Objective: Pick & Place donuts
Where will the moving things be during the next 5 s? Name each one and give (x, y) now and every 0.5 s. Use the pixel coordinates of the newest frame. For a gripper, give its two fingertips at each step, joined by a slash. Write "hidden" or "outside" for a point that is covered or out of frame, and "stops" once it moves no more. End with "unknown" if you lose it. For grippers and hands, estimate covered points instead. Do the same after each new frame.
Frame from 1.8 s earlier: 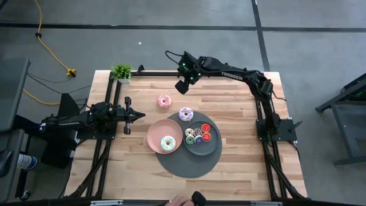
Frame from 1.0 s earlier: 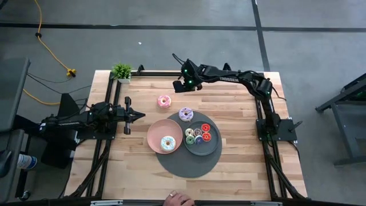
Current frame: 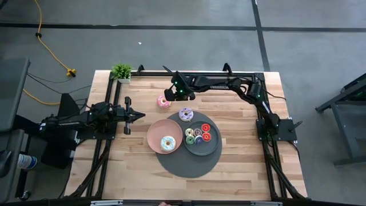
pink frosted donut: (164, 101) (164, 101) (164, 101) (164, 101) (164, 101) (163, 101) (162, 102) (160, 102) (156, 103) stops
robot's right gripper: (168, 100)/(175, 100) (166, 102)/(173, 103) (165, 103)/(172, 105) (167, 101)/(174, 102) (166, 100)/(173, 102) (162, 101)/(168, 103) (160, 101)/(167, 103) (161, 102)/(165, 103) (159, 101)/(162, 102) stops

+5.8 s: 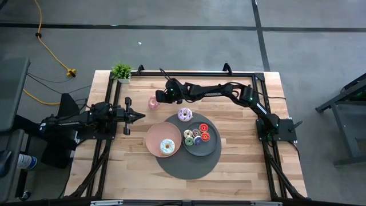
pink frosted donut: (154, 102) (157, 99) (158, 106) (157, 118) (156, 130) (153, 138) (151, 144) stops
robot's right gripper: (157, 100)/(158, 100) (161, 96)/(161, 96) (163, 101)/(163, 101) (162, 121)/(162, 121) (162, 131)/(162, 131) (157, 136)/(157, 136) (155, 139)/(155, 139) (154, 142)/(154, 142) (152, 143)/(156, 141) (150, 141)/(155, 138) (156, 132)/(161, 128)

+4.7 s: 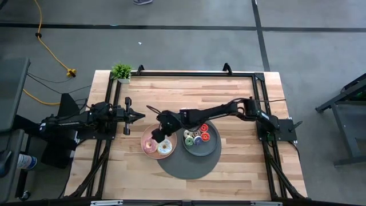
robot's right gripper: (152, 138)/(156, 135) (164, 124)/(169, 119) (183, 108)/(189, 105) (189, 101)/(195, 98) (192, 108)/(196, 107) (193, 110)/(197, 109) (188, 111)/(193, 110) (184, 110)/(189, 110) (183, 111)/(188, 110) stops

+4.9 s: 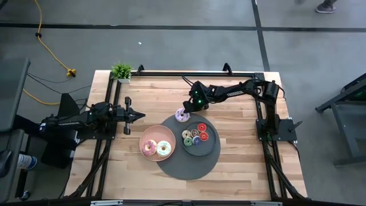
purple frosted donut: (182, 115) (182, 115) (179, 112) (174, 120) (171, 127) (163, 134) (157, 136) (159, 136) stops
robot's right gripper: (183, 113)/(186, 112) (183, 112)/(185, 112) (180, 110)/(182, 109) (175, 117)/(176, 116) (174, 127)/(175, 125) (163, 130)/(165, 129) (158, 134)/(159, 133) (161, 134)/(162, 132) (161, 132)/(163, 131) stops

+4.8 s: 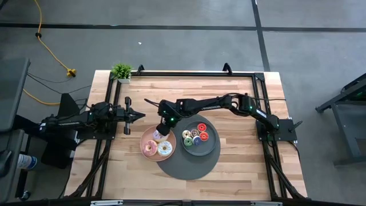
robot's right gripper: (160, 133)/(163, 129) (159, 132)/(162, 128) (158, 132)/(161, 128) (159, 128)/(160, 122) (156, 126)/(155, 118) (168, 114)/(168, 107) (192, 110)/(193, 103) (207, 111)/(208, 105) (214, 111)/(216, 105) (219, 113)/(220, 108) (225, 121)/(223, 115)

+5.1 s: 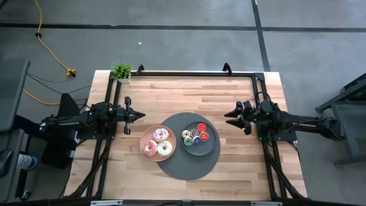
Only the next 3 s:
robot's right gripper: (226, 121)/(224, 116) (229, 117)/(228, 111) (231, 112)/(231, 106) (231, 109)/(231, 108) (229, 121)/(229, 121) stops

